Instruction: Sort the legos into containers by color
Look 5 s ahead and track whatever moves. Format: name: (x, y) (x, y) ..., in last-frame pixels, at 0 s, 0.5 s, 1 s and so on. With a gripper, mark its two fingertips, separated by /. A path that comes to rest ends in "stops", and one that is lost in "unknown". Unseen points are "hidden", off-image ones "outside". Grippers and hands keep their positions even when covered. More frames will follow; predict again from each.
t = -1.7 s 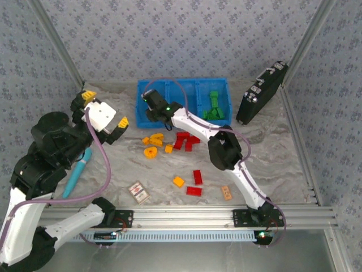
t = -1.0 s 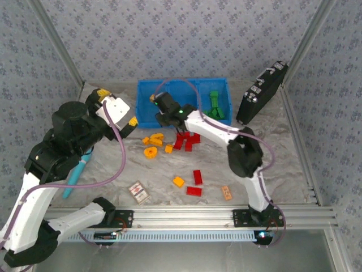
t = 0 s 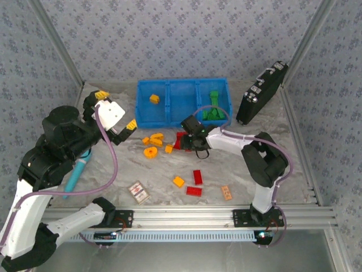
small red brick: (188, 146) hidden hidden hidden hidden (180, 118) (180, 118) (180, 118) (180, 118) hidden (180, 118)
long red brick: (197, 177) (197, 177) (197, 177) (197, 177) (197, 177) (197, 177) (197, 177) (198, 177) (198, 177) (188, 144) (184, 105)
robot's left gripper: (112, 96)/(134, 119) (114, 96)/(136, 118) (116, 95)/(137, 118) (117, 95)/(138, 117) (124, 95)/(143, 117) (126, 96)/(145, 118) (123, 98)/(142, 120) (119, 100)/(139, 122) (117, 100)/(137, 122) (116, 100)/(136, 122) (112, 101)/(132, 122)
robot's right gripper: (184, 145)/(194, 145) (185, 144)/(192, 144) (185, 125)/(192, 125) (184, 106)/(191, 106) (187, 109)/(196, 109) (199, 143)/(209, 141) (195, 165)/(204, 163) (193, 173)/(202, 172) (194, 175)/(201, 173) (183, 138)/(189, 136) (181, 102)/(186, 101)

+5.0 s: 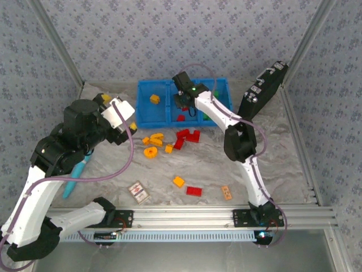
long red brick: (184, 105) (187, 107) (190, 108) (191, 108) (191, 108) (191, 108) (191, 108) (191, 108) (191, 108) hidden hidden
robot's right gripper: (181, 102)/(187, 101) (182, 103)/(189, 102) (187, 128)/(192, 123) (203, 176)/(205, 164) (203, 194)/(202, 183) (196, 196)/(196, 185) (194, 195)/(194, 183) (194, 195)/(194, 184) (193, 184)/(193, 177) (185, 131)/(187, 124) (182, 109)/(185, 102)

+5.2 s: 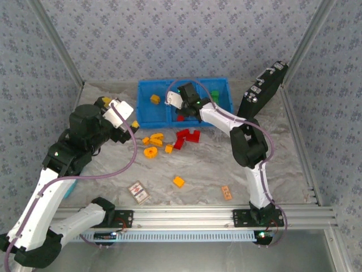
yellow square brick: (179, 181) (179, 181) (179, 181) (179, 181) hidden hidden hidden hidden (153, 114) hidden hidden
robot's left gripper: (113, 103)/(134, 121) (115, 105)/(136, 124) (114, 104)/(135, 124) (116, 104)/(137, 124) (118, 105)/(138, 125) (116, 104)/(137, 124) (115, 104)/(136, 123) (114, 106)/(135, 125) (114, 108)/(135, 128) (116, 112)/(135, 131) (127, 122)/(144, 139)
robot's right gripper: (180, 108)/(184, 100) (181, 121)/(186, 111) (180, 153)/(193, 142) (180, 172)/(193, 165) (172, 184)/(185, 175) (173, 187)/(182, 180) (176, 187)/(181, 183) (166, 154)/(171, 150) (152, 113)/(157, 109) (153, 109)/(160, 103) (159, 92)/(175, 79)

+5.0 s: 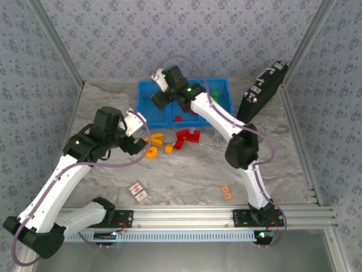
round yellow brick: (150, 152) (150, 152) (150, 152) (150, 152) (150, 152) (150, 153) hidden hidden (151, 99) (156, 106) (157, 106)
robot's left gripper: (127, 122)/(144, 139) (139, 131)/(156, 141) (136, 145)/(154, 148) (140, 152)/(158, 154) (143, 148)/(160, 150) (145, 151)/(157, 153) (144, 139)/(155, 140) (146, 102)/(157, 102) (144, 96)/(154, 95) (146, 102)/(158, 101) (153, 86)/(167, 88)
robot's right gripper: (157, 98)/(172, 84) (194, 75)/(219, 59) (229, 103)/(256, 91) (219, 118)/(242, 104) (221, 120)/(244, 105) (221, 119)/(244, 105) (223, 116)/(246, 103) (223, 116)/(246, 103) (223, 115)/(245, 104) (226, 110)/(249, 102) (225, 110)/(248, 102)

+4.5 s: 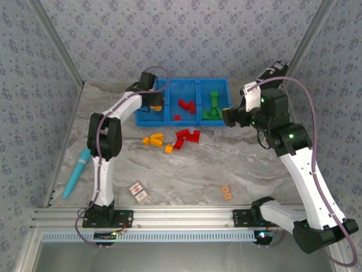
red sloped brick: (179, 143) (179, 143) (179, 143) (179, 143) (179, 143) hidden hidden hidden hidden (182, 113) (183, 112)
robot's left gripper: (146, 102)/(159, 101) (158, 86)/(171, 89) (176, 123)/(187, 130) (177, 131)/(187, 137) (174, 138)/(184, 143) (175, 142)/(184, 146) (178, 144)/(183, 146) (181, 118)/(186, 120) (179, 105)/(185, 107) (180, 104)/(188, 108) (168, 133)/(177, 137)
robot's right gripper: (226, 110)/(249, 102) (225, 110)/(248, 102) (224, 110)/(247, 102) (226, 110)/(249, 102) (226, 111)/(249, 103) (226, 109)/(249, 102) (227, 109)/(250, 102) (228, 109)/(250, 102) (226, 109)/(249, 102) (224, 109)/(246, 103) (220, 111)/(241, 103)

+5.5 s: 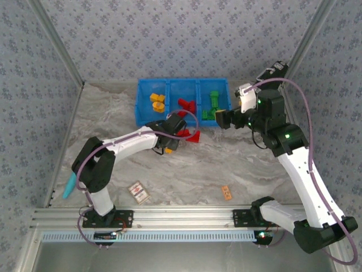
small yellow brick: (169, 148) hidden hidden hidden hidden hidden hidden hidden (150, 114) stops
robot's left gripper: (163, 139)/(173, 142) (163, 142)/(173, 145) (164, 145)/(173, 148) (166, 146)/(174, 149) (166, 145)/(172, 146) (153, 113)/(159, 114) (150, 111)/(158, 111) (152, 122)/(163, 124) (150, 134)/(162, 137) stops

